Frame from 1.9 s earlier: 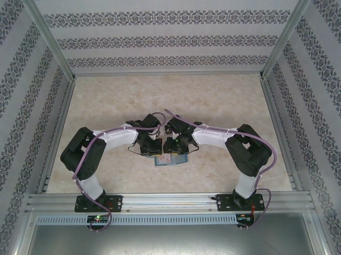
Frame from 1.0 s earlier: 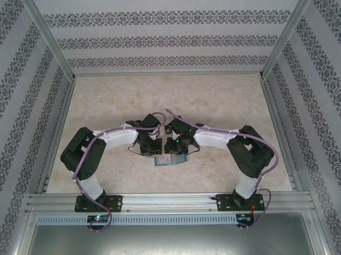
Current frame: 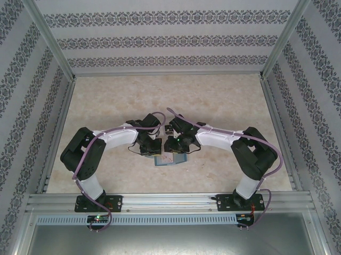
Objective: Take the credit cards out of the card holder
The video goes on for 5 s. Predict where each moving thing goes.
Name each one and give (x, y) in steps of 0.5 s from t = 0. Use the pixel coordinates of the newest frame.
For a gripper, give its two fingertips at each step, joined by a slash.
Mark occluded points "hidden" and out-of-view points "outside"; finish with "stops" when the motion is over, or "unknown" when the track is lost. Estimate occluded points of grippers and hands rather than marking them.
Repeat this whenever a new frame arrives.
pale pink floral card: (167, 154) (167, 154) (167, 154) (168, 154) (168, 154) (169, 154) (174, 153) (174, 153) (173, 152) (174, 151) (175, 142)
robot's right gripper: (167, 150)/(172, 151) (168, 151)/(173, 152) (168, 152)/(173, 153) (168, 153)/(172, 154) (168, 153)/(171, 154) (171, 152)/(172, 152) (177, 152)/(178, 152) (175, 151)/(176, 152) (174, 152)/(176, 152) (176, 151)/(176, 151) (175, 145)/(175, 145)

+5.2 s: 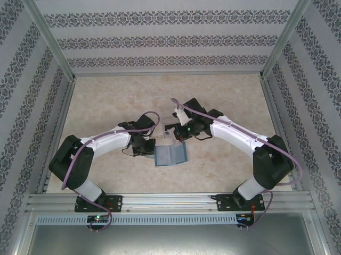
pale pink floral card: (175, 137) (176, 129) (176, 120) (175, 119) (174, 121) stops
robot's right gripper: (176, 136)/(176, 136) (182, 132)/(182, 132) (179, 122)/(179, 122) (174, 116)/(174, 116) (174, 120)/(174, 120) (177, 123)/(177, 123) (177, 123)/(177, 121) (177, 118)/(177, 115) (174, 124)/(175, 122) (171, 135)/(173, 134) (168, 147)/(169, 147)

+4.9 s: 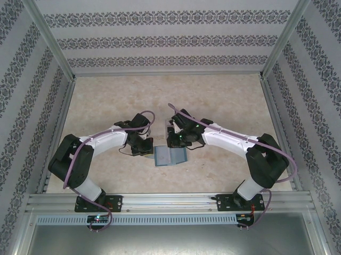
robot's right gripper: (169, 145)/(170, 145) (165, 148)/(167, 148) (160, 153)/(163, 153) (156, 155)/(160, 155) (157, 156)/(163, 156) (162, 157)/(171, 156) (166, 156)/(177, 154) (172, 155)/(184, 152) (174, 154)/(187, 151) (178, 157)/(191, 153) (175, 153)/(188, 150)

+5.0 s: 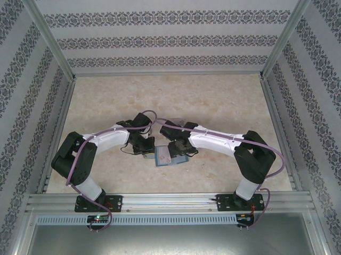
robot's left gripper: (153, 153)/(153, 153) (158, 151)/(158, 151) (159, 154)/(159, 154) (159, 154)/(159, 154) (158, 154)/(158, 154) (161, 152)/(161, 152) (161, 155)/(161, 155) stops
robot's right gripper: (175, 153)/(188, 150) (170, 152)/(177, 152) (164, 153)/(169, 153) (165, 154)/(170, 154) (166, 153)/(171, 154) (168, 151)/(174, 151) (168, 153)/(173, 153) (167, 153)/(172, 153) (168, 152)/(171, 153) (169, 151)/(171, 152) (172, 150)/(172, 150)

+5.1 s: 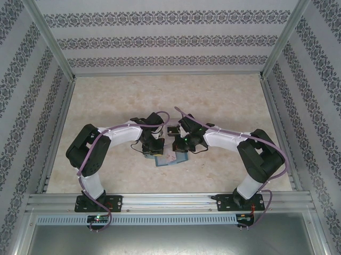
pale pink floral card: (170, 153) (174, 152) (174, 152) (173, 152) (172, 152) (174, 150) (176, 145) (179, 135) (178, 126) (177, 122) (176, 121)
robot's left gripper: (161, 155)/(161, 155) (161, 155)/(161, 155) (161, 155)/(161, 155) (161, 155)/(161, 155) (160, 155)/(160, 155) (159, 152)/(159, 152) (154, 151)/(154, 151) (150, 155)/(150, 155) (149, 154)/(149, 154) (147, 152)/(147, 152) (146, 152)/(146, 152)
robot's right gripper: (174, 150)/(174, 150) (180, 149)/(180, 149) (176, 149)/(178, 149) (174, 150)/(176, 150) (175, 150)/(176, 150) (177, 148)/(177, 148) (175, 141)/(176, 141) (181, 134)/(181, 134) (181, 123)/(181, 123) (177, 119)/(177, 118) (177, 120)/(177, 120)

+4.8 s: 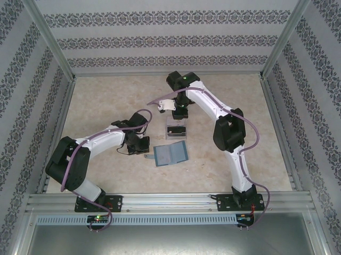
robot's left gripper: (147, 152)/(147, 152) (146, 152)/(146, 152) (146, 152)/(146, 152) (147, 152)/(147, 152) (149, 150)/(149, 150) (151, 150)/(151, 150) (151, 154)/(151, 154) (150, 158)/(150, 158) stops
robot's right gripper: (177, 119)/(177, 118) (177, 123)/(177, 122) (177, 122)/(177, 120) (178, 114)/(180, 111) (179, 111)/(182, 109) (172, 134)/(174, 134) (164, 143)/(167, 144) (160, 151)/(164, 151) (159, 156)/(163, 157) (160, 156)/(166, 156) (164, 155)/(173, 154)

